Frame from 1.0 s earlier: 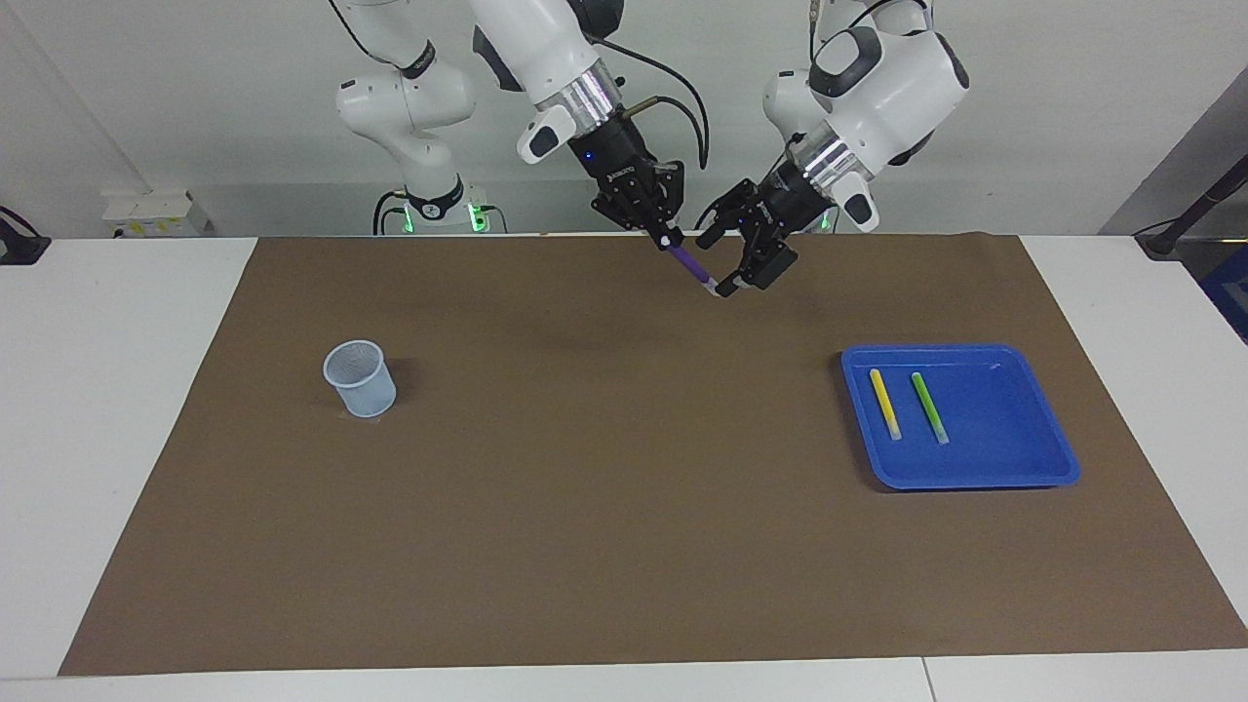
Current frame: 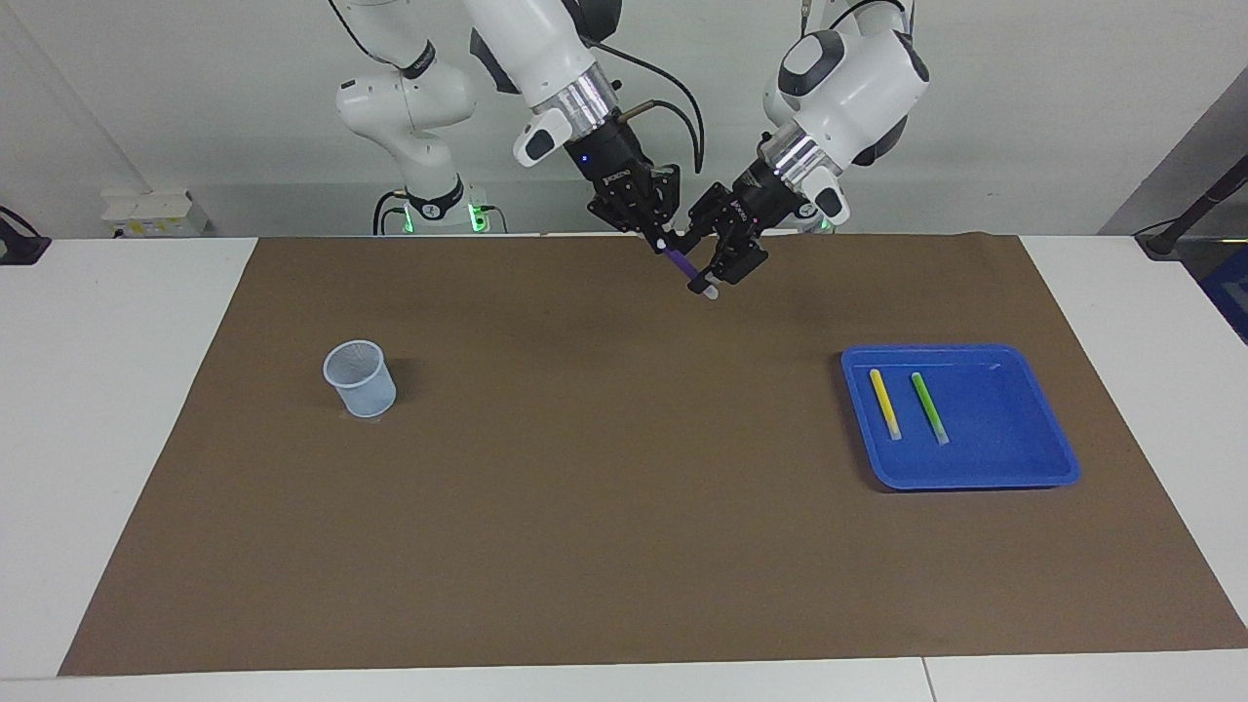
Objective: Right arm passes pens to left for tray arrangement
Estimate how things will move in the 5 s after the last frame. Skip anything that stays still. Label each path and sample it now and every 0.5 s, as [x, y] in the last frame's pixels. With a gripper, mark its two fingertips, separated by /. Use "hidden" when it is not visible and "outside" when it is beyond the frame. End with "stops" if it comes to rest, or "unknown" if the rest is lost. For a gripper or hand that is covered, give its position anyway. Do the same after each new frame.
purple pen: [688, 269] [688, 265] [688, 265] [688, 264] [689, 263] [698, 261] [759, 255] [866, 266] [940, 271] [983, 304] [992, 354]
robot's left gripper: [694, 289]/[678, 254] [681, 279]/[677, 271] [681, 279]/[677, 271] [680, 279]/[677, 271] [677, 276]/[674, 267] [685, 272]/[685, 265] [744, 263]/[750, 258] [851, 264]/[860, 261] [930, 264]/[940, 262] [970, 301]/[981, 299] [980, 350]/[990, 349]
robot's right gripper: [664, 250]/[675, 247] [664, 249]/[675, 246] [664, 249]/[674, 246] [663, 249]/[674, 246] [638, 255]/[675, 245] [546, 277]/[604, 265] [436, 289]/[498, 279] [395, 310]/[461, 298] [403, 313]/[468, 300] [401, 290]/[466, 279] [387, 304]/[453, 294]

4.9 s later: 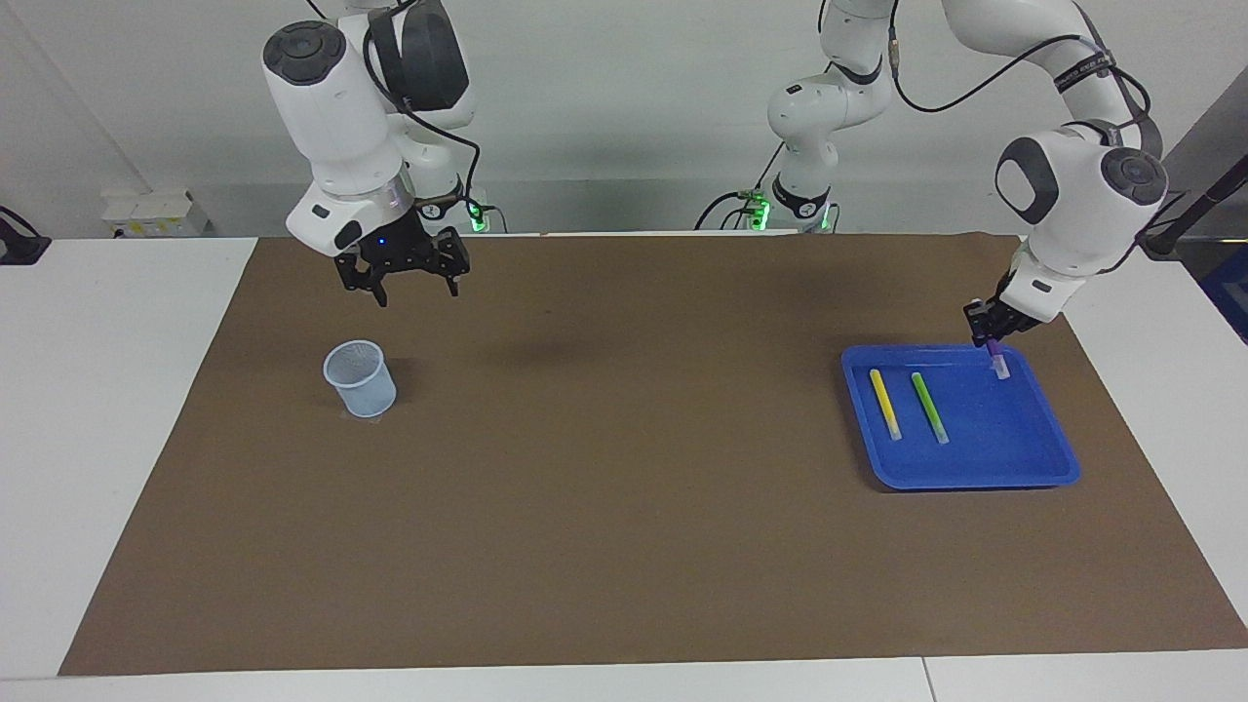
purple pen: [993, 349] [985, 384] [979, 408] stops
robot's left gripper: [980, 344]/[991, 343] [974, 382]/[984, 381] [969, 408]/[979, 407] [968, 413]/[981, 412] [947, 416]/[997, 412] [949, 416]/[1000, 412] [988, 390]/[1044, 384] [1001, 337]/[1061, 331] [990, 287]/[1051, 281] [988, 247]/[1050, 242] [1022, 222]/[1080, 216]
robot's right gripper: [387, 302]/[453, 293] [376, 306]/[442, 297] [364, 307]/[430, 300] [365, 307]/[431, 299] [365, 306]/[431, 299] [353, 307]/[419, 301] [320, 308]/[387, 305] stops

